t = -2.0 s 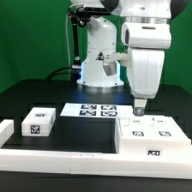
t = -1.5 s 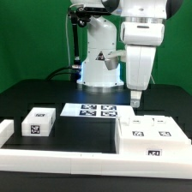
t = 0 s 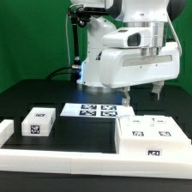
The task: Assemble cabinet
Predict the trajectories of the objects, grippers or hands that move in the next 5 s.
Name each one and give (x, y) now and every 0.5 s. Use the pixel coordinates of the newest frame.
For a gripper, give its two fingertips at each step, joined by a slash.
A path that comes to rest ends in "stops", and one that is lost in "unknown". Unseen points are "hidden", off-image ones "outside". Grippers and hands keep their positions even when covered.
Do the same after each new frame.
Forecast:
white cabinet body with doors: (151, 136) (151, 136) (151, 136) (151, 136) (151, 136) (151, 136) (151, 136) (151, 136) (150, 136) (148, 136) (145, 136)
gripper: (130, 106)/(151, 101) (134, 105)/(164, 103) (134, 109)/(163, 108) (136, 107)/(164, 105) (126, 111)/(154, 109) (126, 121)/(153, 118) (128, 127)/(157, 125) (125, 129)/(154, 127) (121, 134)/(150, 133) (131, 134)/(140, 133) (130, 134)/(140, 133)

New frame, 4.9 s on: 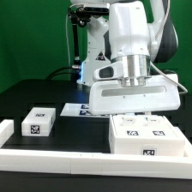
white cabinet body with doors: (145, 136) (147, 134) (151, 114) (147, 100) (148, 106) (148, 105) (148, 103) (149, 106) (149, 110) (150, 113) (150, 113)
gripper: (130, 134)/(140, 133) (132, 126)/(142, 126) (136, 102)/(146, 101) (135, 82)/(145, 81) (137, 84)/(147, 84) (138, 75)/(148, 74) (138, 77)/(149, 76) (139, 75)/(149, 74) (136, 73)/(147, 72) (142, 79)/(153, 79) (142, 78)/(153, 77)

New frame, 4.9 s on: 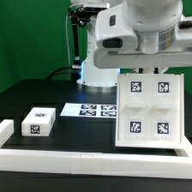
white cabinet body with doors: (150, 111) (149, 118) (152, 122) (152, 124) (153, 126) stops
gripper: (143, 77)/(154, 76) (142, 82)/(153, 82) (145, 83)/(156, 82) (135, 83)/(167, 82) (136, 71)/(170, 69) (133, 73)/(164, 69) (125, 79)/(156, 74) (100, 79)/(130, 75) (90, 81)/(121, 76) (74, 82)/(104, 79) (53, 94)/(81, 92)

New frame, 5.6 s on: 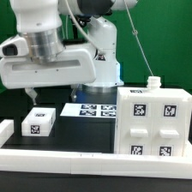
white rectangular cabinet top: (39, 121) (39, 121) (39, 121) (39, 121) (39, 121) (41, 121) (42, 121) (45, 113) (64, 85) (66, 80) (108, 44)
gripper: (42, 99)/(71, 97) (27, 106)/(56, 105) (22, 107)/(51, 107) (20, 110)/(48, 109) (23, 117)/(51, 116) (27, 122)/(55, 122) (29, 122)/(53, 122) (33, 112)/(57, 111) (50, 86)/(77, 84) (52, 78)/(80, 78) (89, 43)/(121, 43)

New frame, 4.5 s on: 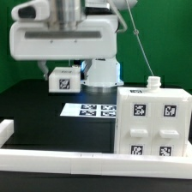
white rectangular cabinet top: (66, 80) (108, 44) (114, 49) (131, 55) (147, 61) (152, 65) (158, 68) (160, 71) (158, 75) (157, 77) (157, 76)
gripper: (52, 78)/(80, 78) (89, 43)/(121, 43) (97, 48)/(129, 48) (119, 52)/(151, 52) (128, 60)/(161, 60) (133, 68)/(166, 68) (143, 69)/(175, 69) (142, 70)/(175, 70) (139, 75)/(172, 74) (138, 77)/(171, 77) (136, 77)/(174, 77)

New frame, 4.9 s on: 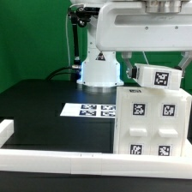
gripper: (136, 77)/(174, 77) (136, 77)/(174, 77) (137, 79)/(174, 79) (139, 80)/(171, 79) (139, 80)/(171, 80) (142, 79)/(173, 83) (145, 78)/(170, 83) (151, 79)/(161, 84) (152, 78)/(163, 84) (154, 61)/(176, 63) (148, 61)/(182, 62)

